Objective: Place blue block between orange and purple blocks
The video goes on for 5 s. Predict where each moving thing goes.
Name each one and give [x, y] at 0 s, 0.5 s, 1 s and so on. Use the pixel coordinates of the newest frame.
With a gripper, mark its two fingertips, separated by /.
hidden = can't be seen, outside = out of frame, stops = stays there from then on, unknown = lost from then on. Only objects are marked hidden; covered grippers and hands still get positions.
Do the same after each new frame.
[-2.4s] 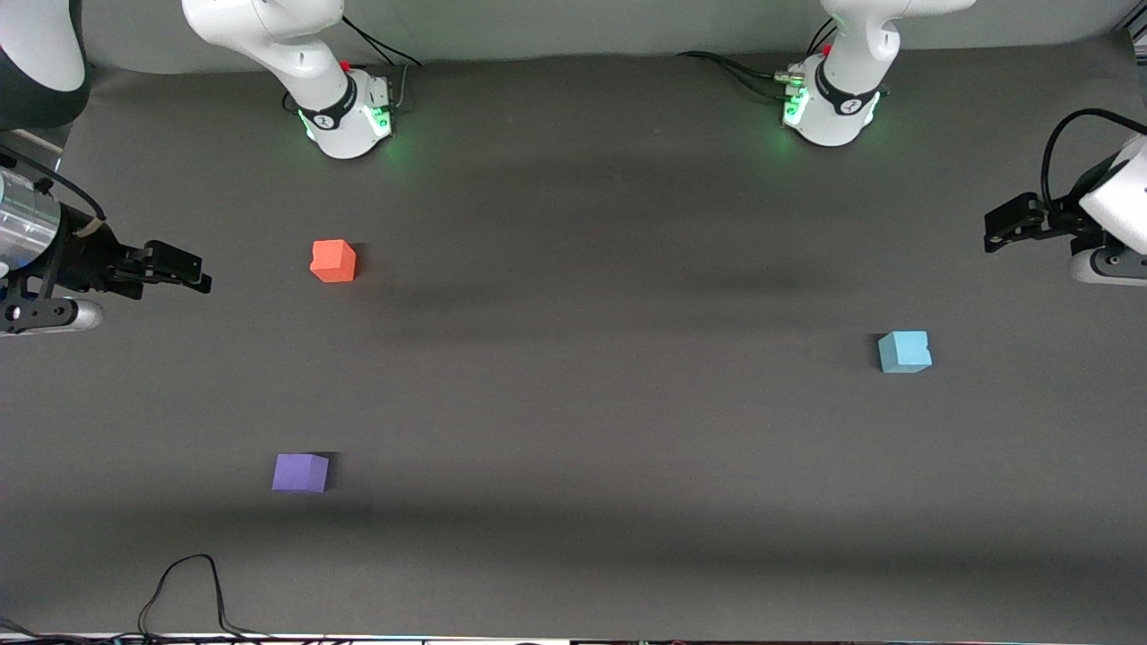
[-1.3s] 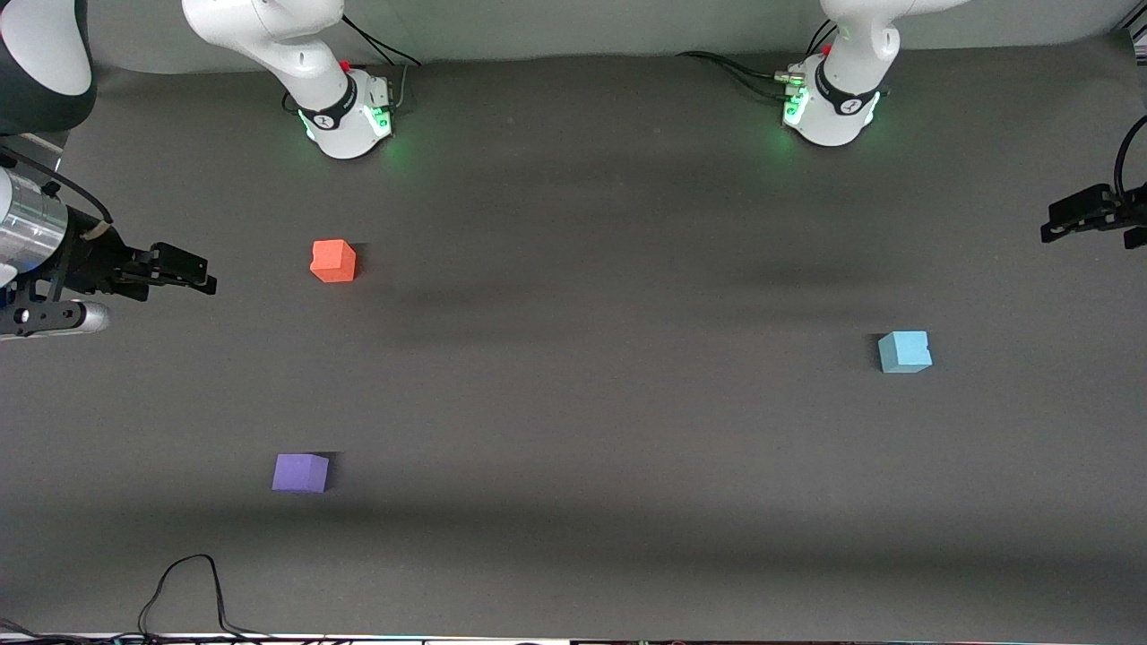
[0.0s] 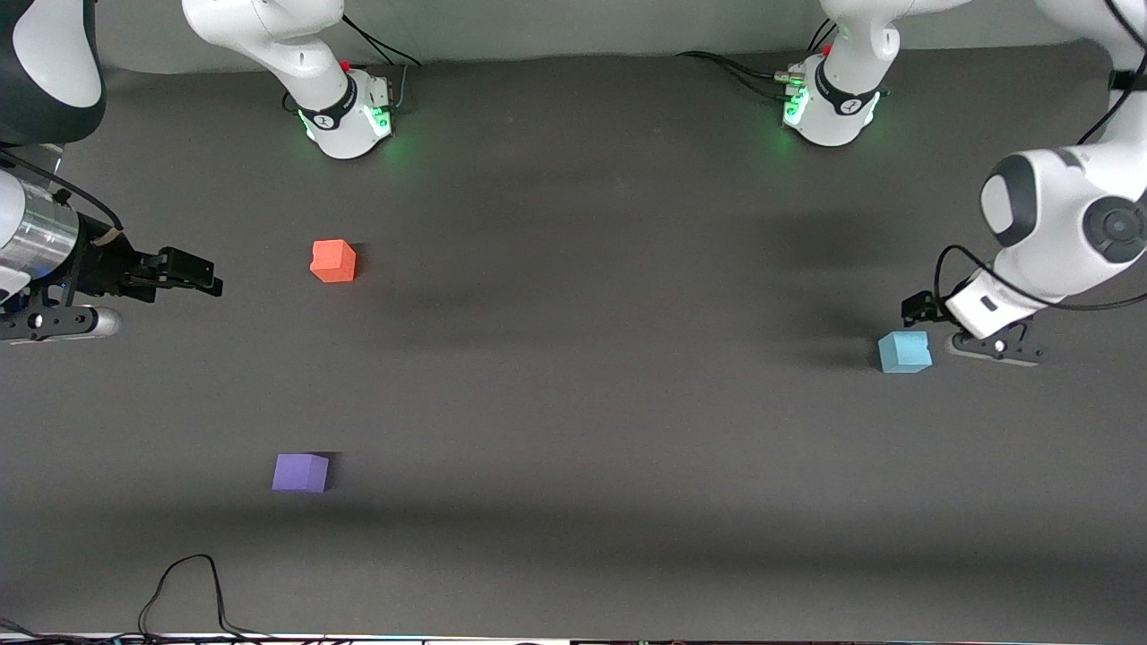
light blue block: [905, 351] [905, 351] [908, 353] [881, 345] [739, 319] [569, 306] [552, 330] stops
robot's left gripper: [909, 322]/[964, 331] [887, 348]/[937, 356] [893, 351]/[922, 356] [907, 346]/[940, 350] [714, 316]/[748, 315] [554, 307]/[584, 306] [536, 327]/[563, 325] [532, 328]/[579, 323] [624, 313]/[687, 309] [868, 291]/[938, 292] [988, 263]/[1064, 266]
robot's right gripper: [157, 295]/[218, 290] [169, 298]/[228, 292] [172, 297]/[231, 292] [172, 298]/[231, 293] [172, 300]/[230, 295] [174, 301]/[233, 295] [174, 301]/[232, 295] [173, 301]/[231, 296] [174, 301]/[232, 295] [270, 278]/[331, 276] [455, 264]/[513, 267]

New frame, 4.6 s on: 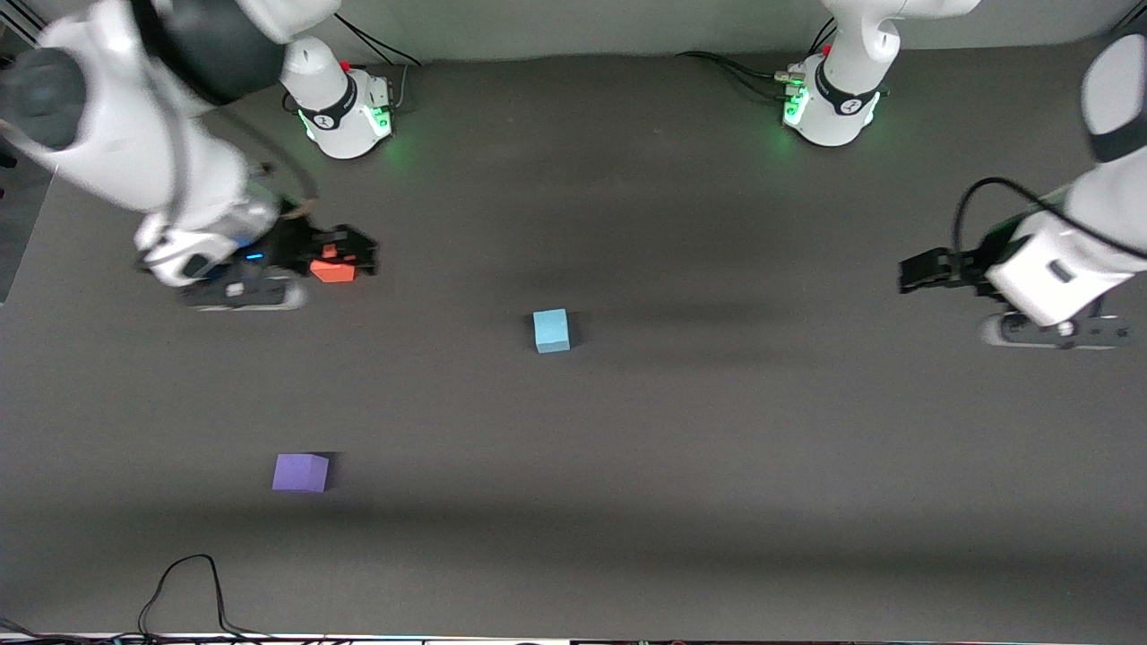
light blue block: [552, 330] [552, 330] [552, 330] [552, 330] [552, 330] [552, 330] [552, 330] hidden [427, 296] [335, 306] [278, 333]
robot's left gripper: [901, 287]/[971, 289] [1000, 256]/[1078, 258] [994, 246]/[1075, 249] [991, 246]/[1071, 249] [985, 248]/[1064, 251] [983, 248]/[1063, 251] [978, 248]/[1057, 252] stops
robot's right gripper: [307, 271]/[368, 270] [483, 268]/[539, 271] [525, 285]/[577, 288] [529, 305]/[578, 302] [529, 322]/[575, 315] [532, 331]/[573, 324] [539, 335]/[564, 331] [501, 330]/[530, 325] [408, 278]/[444, 273] [279, 302]/[312, 294] [244, 336]/[273, 329]

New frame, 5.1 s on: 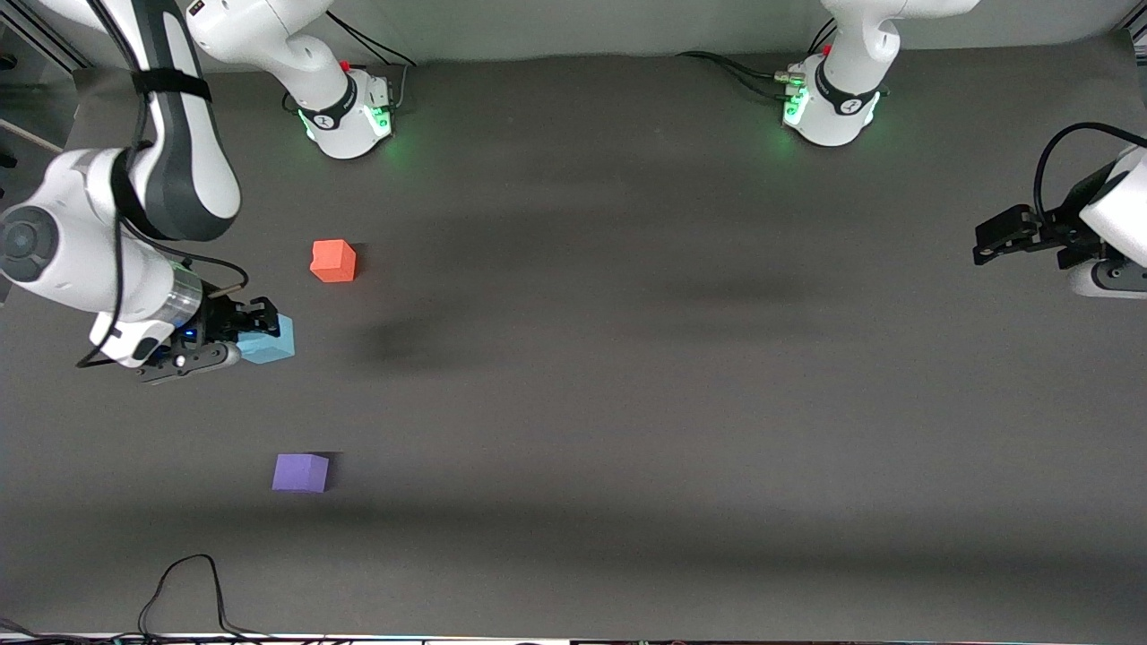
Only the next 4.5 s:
light blue block: [267, 339] [301, 348] [301, 357] [307, 358] stops
robot's right gripper: [247, 339]/[276, 331] [284, 347]/[309, 340] [285, 357]/[308, 352] [292, 358]/[315, 354] [296, 356]/[320, 354] [287, 356]/[328, 353] [264, 363]/[305, 357] [194, 344]/[249, 331] [164, 312]/[228, 295] [163, 306]/[229, 289]

